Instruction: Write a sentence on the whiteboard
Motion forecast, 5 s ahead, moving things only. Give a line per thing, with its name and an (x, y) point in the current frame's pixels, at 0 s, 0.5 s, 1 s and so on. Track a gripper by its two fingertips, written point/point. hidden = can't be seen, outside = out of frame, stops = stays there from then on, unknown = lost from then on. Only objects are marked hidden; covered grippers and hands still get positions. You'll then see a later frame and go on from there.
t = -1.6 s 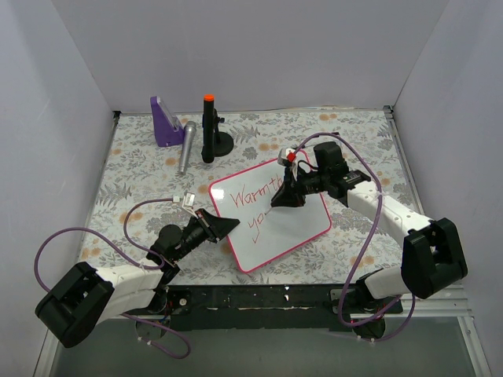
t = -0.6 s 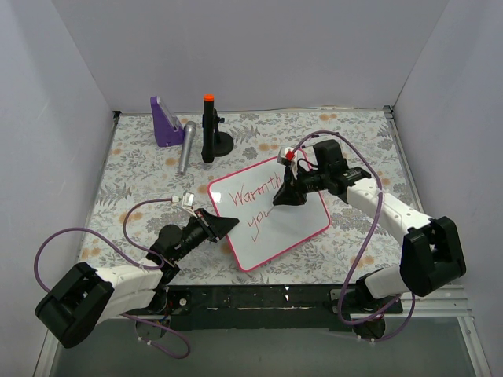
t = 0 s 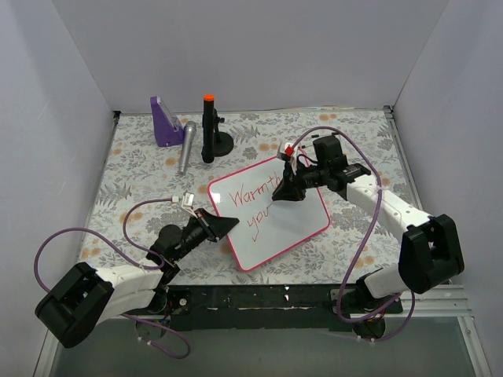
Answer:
white marker with red tip: (277, 197) (280, 197) (283, 197) (285, 196) (285, 197) (284, 199) (285, 204) (284, 206) (284, 204) (286, 198) (291, 193)
robot's right gripper: (272, 196)/(272, 195) (274, 205)/(275, 203) (277, 196)/(277, 194) (282, 194)/(282, 192) (280, 196)/(281, 194) (279, 197)/(280, 195) (280, 202)/(280, 201) (280, 207)/(280, 206) (279, 203)/(280, 202) (281, 196)/(281, 195) (285, 190)/(285, 188)

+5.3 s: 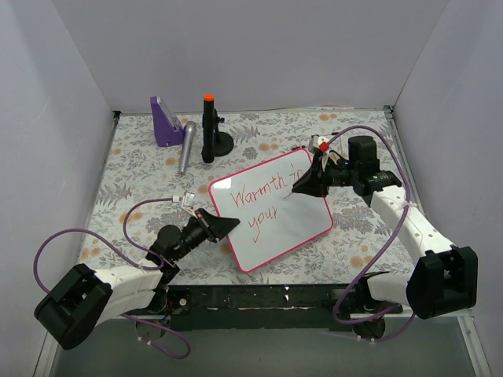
white marker with red tip: (297, 189) (299, 195) (299, 194) (298, 192) (297, 193) (295, 196) (295, 200) (295, 202) (293, 202) (294, 194) (293, 191)
robot's right gripper: (292, 188)/(292, 186) (294, 194)/(295, 192) (294, 192)/(295, 190) (293, 190)/(294, 188) (293, 191)/(294, 189) (289, 194)/(289, 193) (290, 199)/(291, 197) (292, 203)/(292, 201) (287, 200)/(288, 198) (289, 192)/(290, 191) (289, 190)/(290, 188)

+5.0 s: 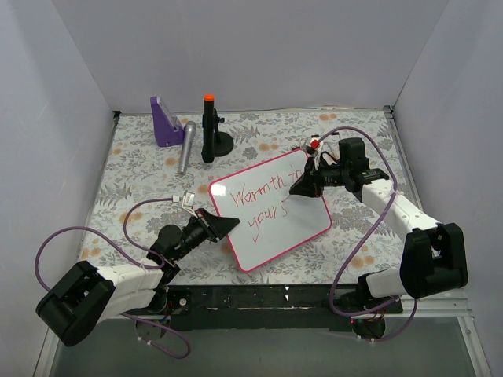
white marker with red tip: (293, 191) (297, 189) (301, 191) (305, 196) (305, 196) (304, 196) (301, 196) (302, 193) (300, 195) (304, 190) (307, 187)
robot's right gripper: (289, 190)/(290, 188) (292, 187)/(293, 186) (296, 189)/(297, 187) (300, 194)/(301, 192) (301, 194)/(301, 192) (298, 196)/(298, 194) (296, 194)/(297, 192) (299, 192)/(300, 190) (297, 199)/(298, 198) (296, 189)/(297, 188) (303, 185)/(304, 183)

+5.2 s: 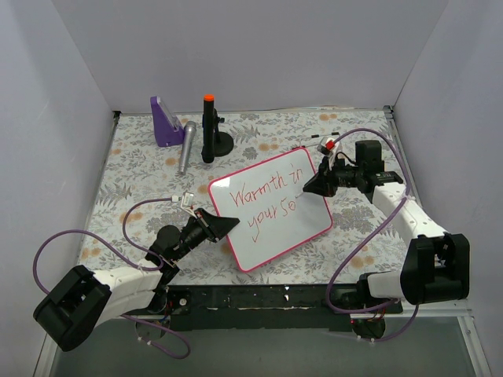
white marker with red tip: (307, 188) (309, 195) (310, 192) (311, 188) (317, 192) (318, 181) (318, 178) (319, 184) (322, 187) (329, 179) (333, 181)
robot's right gripper: (303, 187)/(304, 186) (304, 193)/(305, 192) (307, 187)/(308, 185) (307, 185)/(307, 183) (312, 192)/(313, 190) (314, 179)/(315, 177) (314, 173)/(315, 172) (314, 183)/(315, 181) (318, 189)/(319, 188) (321, 174)/(322, 172) (328, 179)/(329, 177)

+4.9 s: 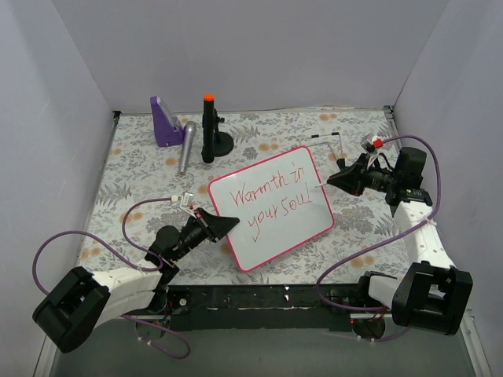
pink-framed whiteboard: (272, 207) (272, 207) (272, 209) (270, 214) (275, 202) (269, 177) (274, 143) (302, 128) (316, 131) (317, 135) (313, 135)
white marker with red tip: (332, 181) (333, 182) (334, 183) (335, 185) (343, 184) stops
robot's left gripper: (238, 218)/(239, 218) (238, 218)/(239, 218) (237, 218)/(238, 219) (237, 222)/(238, 222) (243, 210)/(244, 210) (234, 185)/(235, 185) (242, 146)/(243, 146) (265, 128)/(266, 128) (283, 132)/(284, 132) (281, 133)/(281, 134) (277, 130)/(278, 130)
robot's right gripper: (327, 179)/(328, 177) (328, 180)/(329, 178) (330, 180)/(331, 179) (330, 182)/(331, 180) (338, 181)/(339, 180) stops

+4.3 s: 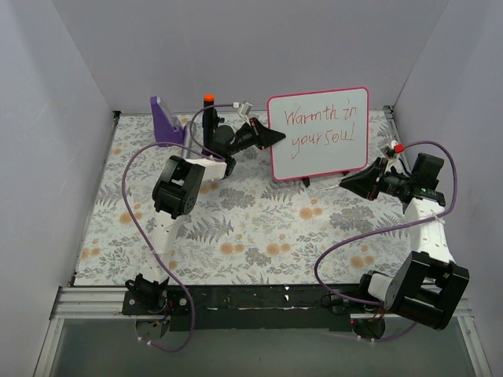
pink-framed whiteboard: (318, 134) (314, 135) (310, 136) (308, 137) stops
white marker with red tip: (344, 185) (344, 185) (344, 185) (344, 185) (344, 185) (344, 185) (344, 185) (344, 185) (344, 186) (343, 186) (325, 196)
red marker cap: hidden hidden hidden hidden hidden hidden (189, 203) (189, 203) (191, 203) (200, 203) hidden
robot's left gripper: (283, 134)/(284, 134) (278, 130)/(278, 130) (277, 137)/(277, 138) (273, 144)/(277, 145) (269, 141)/(279, 144) (244, 159)/(260, 160) (200, 185)/(220, 174) (188, 202)/(204, 195) (185, 206)/(196, 203) (193, 201)/(196, 200) (247, 214)/(250, 214)
robot's right gripper: (341, 181)/(341, 180) (341, 182)/(341, 180) (340, 182)/(341, 180) (340, 182)/(341, 181) (340, 183)/(341, 181) (341, 183)/(341, 181) (340, 183)/(341, 182) (340, 183)/(341, 182) (340, 183)/(341, 182) (340, 184)/(341, 182) (320, 193)/(320, 192)

